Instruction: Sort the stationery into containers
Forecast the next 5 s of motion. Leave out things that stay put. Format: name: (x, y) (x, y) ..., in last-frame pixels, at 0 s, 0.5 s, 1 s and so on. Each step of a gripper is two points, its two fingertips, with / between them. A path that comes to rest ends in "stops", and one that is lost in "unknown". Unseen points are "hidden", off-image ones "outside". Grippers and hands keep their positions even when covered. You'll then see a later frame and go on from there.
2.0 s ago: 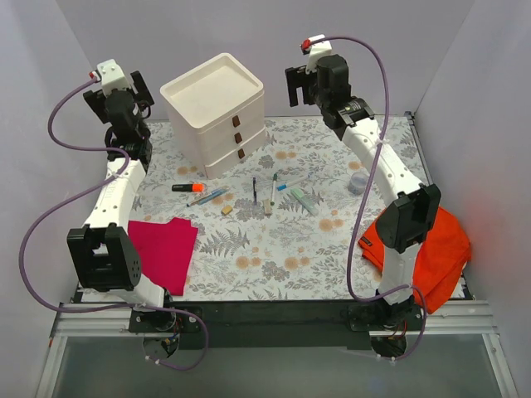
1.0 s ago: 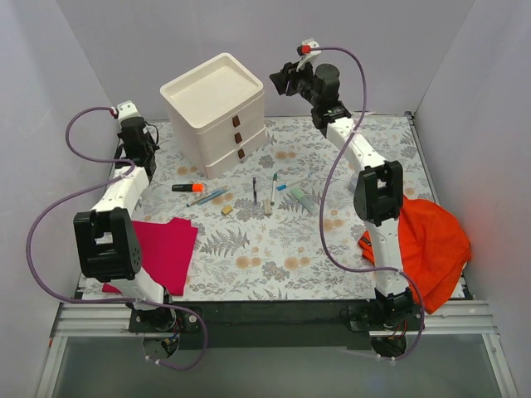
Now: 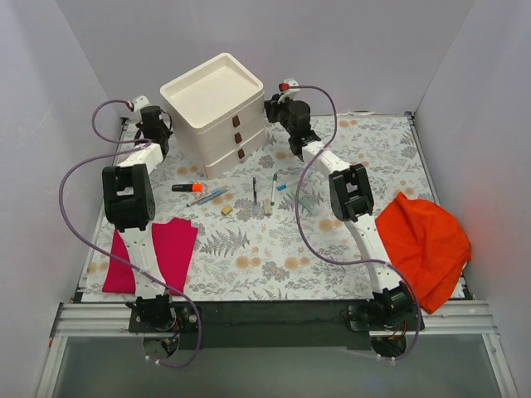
cream three-drawer organizer: (216, 115) (219, 115) (222, 114) (228, 115) (239, 118) (251, 116) (263, 115) (269, 119) stops
cream bottom drawer: (227, 145) (229, 145) (231, 145) (235, 147) (243, 152) (254, 150) (264, 150) (271, 154) stops
robot's left gripper: (159, 131)/(160, 130) (164, 127)/(166, 126) (177, 141)/(178, 140) (179, 139)/(180, 138) (190, 137)/(192, 137) (206, 131)/(208, 131) (212, 120)/(213, 120) (187, 111)/(205, 106) (206, 126)/(207, 125) (216, 118)/(217, 117) (215, 94)/(216, 94)
robot's right gripper: (265, 102)/(266, 101) (264, 112)/(264, 112) (266, 97)/(266, 97) (268, 110)/(268, 110) (283, 115)/(283, 115) (299, 124)/(299, 124) (305, 115)/(305, 115) (308, 141)/(325, 130) (308, 152)/(320, 146) (307, 147)/(317, 141) (304, 145)/(315, 140)

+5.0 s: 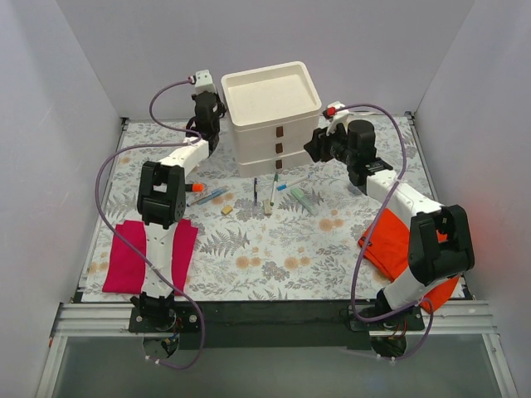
robot's left gripper: (214, 96)/(215, 96) (218, 90)/(219, 90) (204, 100)/(219, 96) (172, 124)/(195, 116) (165, 161)/(189, 155) (162, 163)/(186, 155) (162, 160)/(186, 153) (161, 162)/(185, 155) (164, 164)/(187, 157) stops
robot's right gripper: (305, 145)/(315, 140) (300, 144)/(311, 138) (285, 153)/(307, 145) (282, 176)/(302, 171) (277, 172)/(294, 169) (265, 164)/(282, 161) (272, 165)/(284, 163) (272, 169)/(284, 168) (277, 164)/(286, 163) (283, 163)/(283, 163) (287, 173)/(287, 173)

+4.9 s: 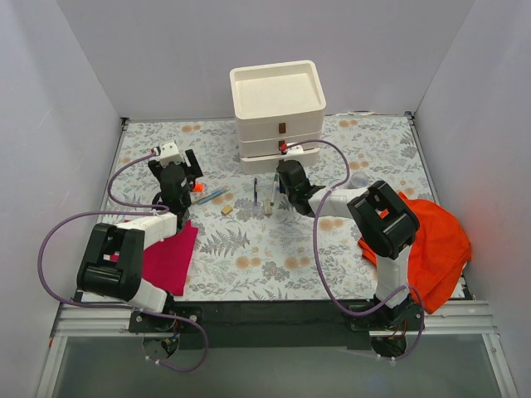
cream bottom drawer: (279, 153) (279, 153) (278, 152) (278, 152) (280, 159) (282, 166) (283, 171) stops
dark blue pen: (256, 195) (256, 195) (256, 195) (256, 195) (256, 199) (256, 206) (256, 214) stops
white marker with green cap: (274, 189) (274, 189) (274, 189) (274, 189) (274, 195) (275, 202) (274, 211) stops
white marker with blue cap: hidden (294, 182) (294, 182) (294, 182) hidden hidden hidden hidden hidden (297, 197) (297, 197)
robot's left gripper: (168, 164)/(191, 157) (168, 165)/(191, 158) (169, 166)/(192, 159) (171, 166)/(193, 159) (172, 169)/(195, 162) (174, 170)/(197, 164) (176, 171)/(199, 165) (175, 170)/(199, 166) (180, 145)/(207, 150) (187, 155)/(212, 160) (183, 154)/(209, 159)
robot's right gripper: (287, 177)/(287, 177) (279, 170)/(292, 169) (279, 165)/(286, 165) (283, 166)/(283, 166) (284, 178)/(284, 178) (285, 186)/(285, 186) (286, 195)/(286, 195) (274, 194)/(291, 186) (324, 127)/(344, 116) (361, 175)/(379, 165) (355, 181)/(370, 167)

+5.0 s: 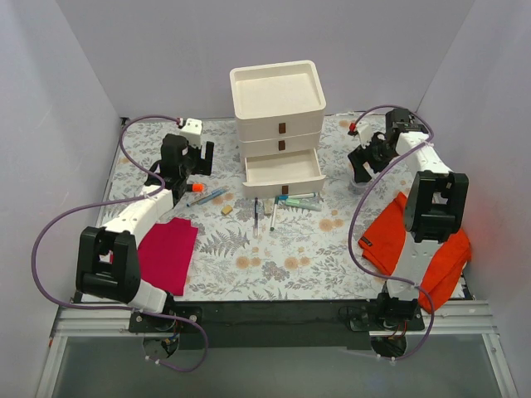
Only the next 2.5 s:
robot's left gripper: (183, 154)/(209, 159) (183, 156)/(208, 161) (182, 154)/(207, 159) (181, 153)/(207, 158) (173, 159)/(199, 162) (168, 160)/(194, 162)
robot's right gripper: (355, 181)/(370, 167) (350, 186)/(362, 172) (350, 187)/(361, 173) (354, 186)/(364, 174) (316, 160)/(321, 143) (298, 166)/(302, 150)

